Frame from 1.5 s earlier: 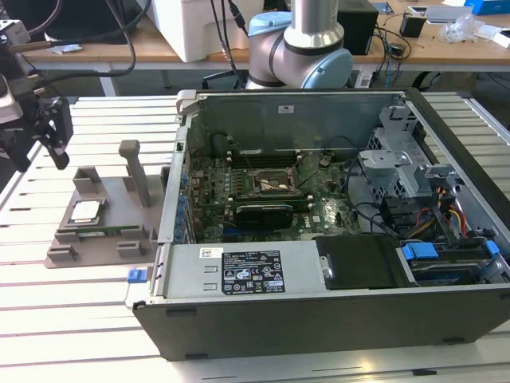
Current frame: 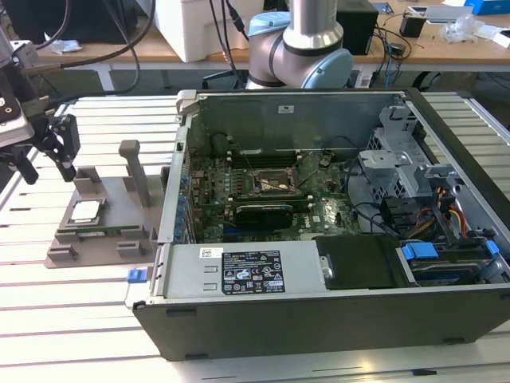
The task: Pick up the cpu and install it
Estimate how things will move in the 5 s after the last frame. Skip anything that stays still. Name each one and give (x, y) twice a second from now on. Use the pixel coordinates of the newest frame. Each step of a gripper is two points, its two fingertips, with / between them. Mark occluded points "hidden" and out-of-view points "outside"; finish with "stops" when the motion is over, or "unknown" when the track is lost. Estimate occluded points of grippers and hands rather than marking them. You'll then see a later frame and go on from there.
gripper: (69, 177)/(34, 179) (72, 183)/(38, 185) (73, 185)/(40, 187) (75, 188)/(41, 190) (76, 190)/(43, 192) (76, 191)/(44, 193) (77, 193)/(45, 195) (79, 195)/(46, 197) (80, 198)/(48, 200) stops

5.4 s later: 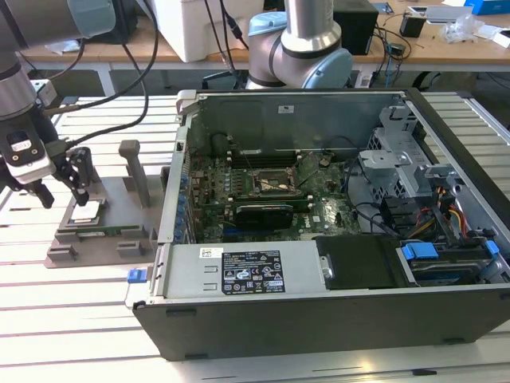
gripper: (83, 203)/(51, 205) (84, 205)/(53, 207) (86, 206)/(55, 208) (86, 207)/(56, 209) (87, 209)/(57, 211) (89, 212)/(59, 214) (92, 211)/(62, 213) (95, 210)/(66, 212) (97, 211)/(68, 213) stops

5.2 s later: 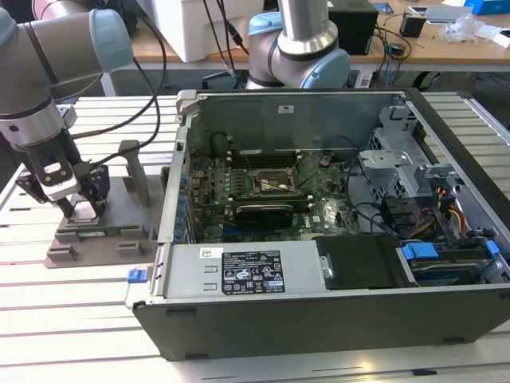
silver square CPU: (85, 211) (85, 211) (85, 211) (85, 211) (85, 210) (84, 209) (83, 208) (83, 207) (81, 204) (80, 202) (78, 200)
gripper: (99, 213)/(71, 215) (99, 213)/(71, 215) (99, 213)/(71, 215) (98, 213)/(73, 215) (98, 213)/(73, 215) (98, 213)/(73, 215) (97, 212)/(72, 213) (95, 208)/(70, 210) (94, 206)/(69, 208) (93, 205)/(67, 206) (92, 202)/(66, 203)

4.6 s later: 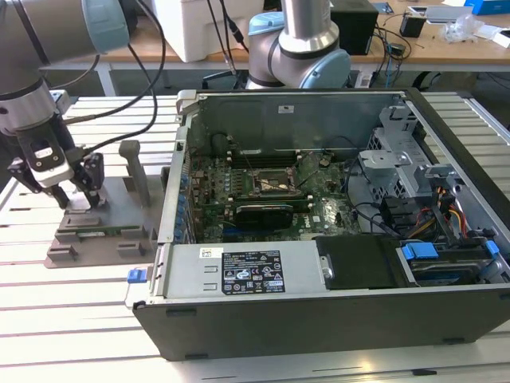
silver square CPU: (80, 201) (78, 199) (77, 197) (75, 194) (73, 192) (71, 189) (69, 186) (68, 184) (66, 180) (64, 177) (62, 174)
gripper: (93, 204)/(67, 206) (91, 201)/(65, 203) (91, 199)/(64, 201) (89, 197)/(63, 199) (88, 194)/(61, 196) (86, 191)/(59, 192) (85, 188)/(58, 190) (83, 186)/(56, 187) (82, 182)/(54, 184) (80, 179)/(52, 181) (78, 176)/(50, 178)

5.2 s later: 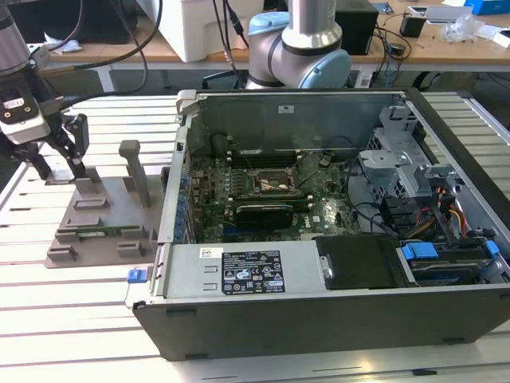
silver square CPU: (61, 172) (59, 169) (57, 165) (55, 161) (52, 157) (50, 153) (48, 149) (46, 146) (43, 141) (39, 135) (34, 127)
gripper: (78, 175)/(49, 176) (76, 171)/(47, 173) (74, 167)/(45, 169) (72, 164)/(42, 165) (70, 160)/(40, 161) (68, 156)/(38, 157) (66, 152)/(35, 153) (64, 148)/(33, 150) (62, 144)/(30, 145) (59, 137)/(26, 139) (54, 129)/(21, 130)

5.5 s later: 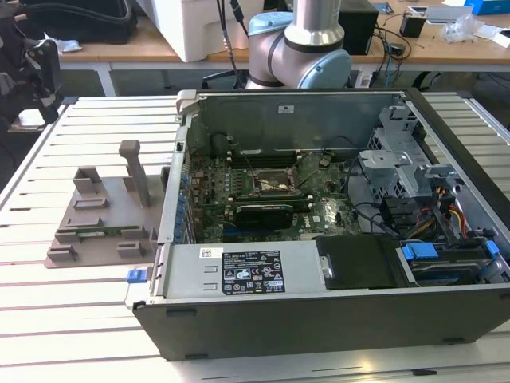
silver square CPU: (29, 119) (26, 113) (23, 106) (20, 100) (20, 95) (29, 94) (41, 94) (53, 94) (63, 93) (72, 93) (79, 93)
gripper: (51, 122)/(17, 124) (47, 116)/(13, 118) (44, 109)/(9, 111) (41, 102)/(6, 103) (41, 97)/(6, 98) (50, 97)/(15, 98) (62, 97)/(27, 98) (75, 96)/(40, 98) (85, 96)/(50, 98) (93, 96)/(59, 98) (101, 96)/(67, 98)

